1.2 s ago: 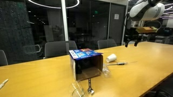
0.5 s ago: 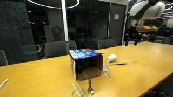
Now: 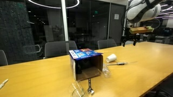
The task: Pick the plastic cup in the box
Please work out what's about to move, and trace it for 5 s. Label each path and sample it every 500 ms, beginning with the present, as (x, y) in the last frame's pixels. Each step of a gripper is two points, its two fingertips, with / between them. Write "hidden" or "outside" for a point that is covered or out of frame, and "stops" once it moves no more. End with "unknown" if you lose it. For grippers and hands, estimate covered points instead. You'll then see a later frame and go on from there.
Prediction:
clear plastic cup: (77, 90) (77, 90) (77, 90) (77, 90) (77, 90) (77, 90) (77, 90) (77, 90) (77, 90) (78, 90) (82, 92)
gripper: (134, 45)/(124, 47) (125, 49)/(115, 51) (121, 58)/(108, 61) (114, 64)/(103, 70) (100, 64)/(90, 70) (88, 66)/(79, 71) (82, 74)/(70, 77) (88, 81)/(76, 85) (89, 86)/(76, 91) (90, 89)/(77, 95) (91, 94)/outside

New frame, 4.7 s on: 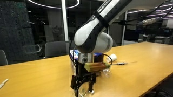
clear plastic cup: (79, 91) (84, 92) (89, 87) (99, 73) (100, 67) hidden hidden hidden hidden hidden (93, 64)
metal adjustable wrench: (90, 86) (90, 86) (92, 86) (96, 84) (97, 84) (99, 85) stops
clear plastic bottle: (106, 70) (106, 70) (106, 70) (106, 71) (108, 70) (114, 69) stops
gripper: (90, 91)/(77, 96) (89, 96)/outside (91, 90)/(85, 92) (102, 72)/(98, 74) (102, 65)/(97, 66) (102, 65)/(98, 65) (101, 66)/(97, 65) (102, 67)/(94, 66) (101, 65)/(93, 64) (97, 63)/(88, 63) (101, 64)/(90, 67)

